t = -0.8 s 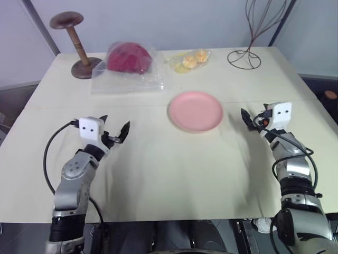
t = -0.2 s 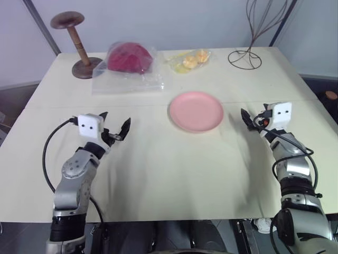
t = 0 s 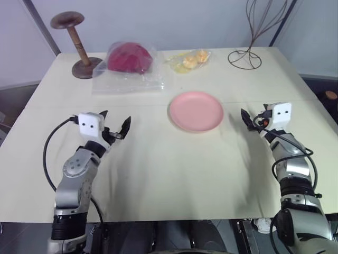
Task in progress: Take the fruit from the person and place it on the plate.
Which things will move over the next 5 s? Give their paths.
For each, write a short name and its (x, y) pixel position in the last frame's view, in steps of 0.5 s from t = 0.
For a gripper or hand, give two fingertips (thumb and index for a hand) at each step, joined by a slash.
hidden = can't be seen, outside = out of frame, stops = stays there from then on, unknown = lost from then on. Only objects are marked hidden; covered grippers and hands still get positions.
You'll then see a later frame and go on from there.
orange fruit: hidden hidden (204, 56) (183, 70) (168, 79) (168, 79) (168, 80) (168, 85) (177, 96) (185, 107) (188, 114)
left gripper: (108, 110)/(130, 116) (109, 109)/(131, 114) (109, 109)/(131, 115) (108, 109)/(131, 115) (119, 101)/(141, 109) (137, 88)/(160, 100) (153, 78)/(175, 92) (159, 77)/(178, 86) (174, 86)/(187, 95) (183, 90)/(199, 99) (186, 92)/(205, 101)
right gripper: (241, 108)/(264, 104) (241, 108)/(264, 104) (241, 109)/(263, 105) (240, 108)/(263, 103) (235, 113)/(255, 105) (227, 122)/(243, 109) (220, 129)/(233, 113) (220, 129)/(234, 113) (218, 127)/(233, 112) (219, 126)/(234, 111) (219, 124)/(236, 110)
human hand: outside outside (207, 46)/(188, 52) (184, 61)/(177, 67) (168, 72)/(170, 77) (168, 72)/(171, 77) (168, 73)/(171, 79) (168, 78)/(170, 82) (256, 88)/(257, 92) (310, 98)/(305, 98) (333, 104)/(323, 101)

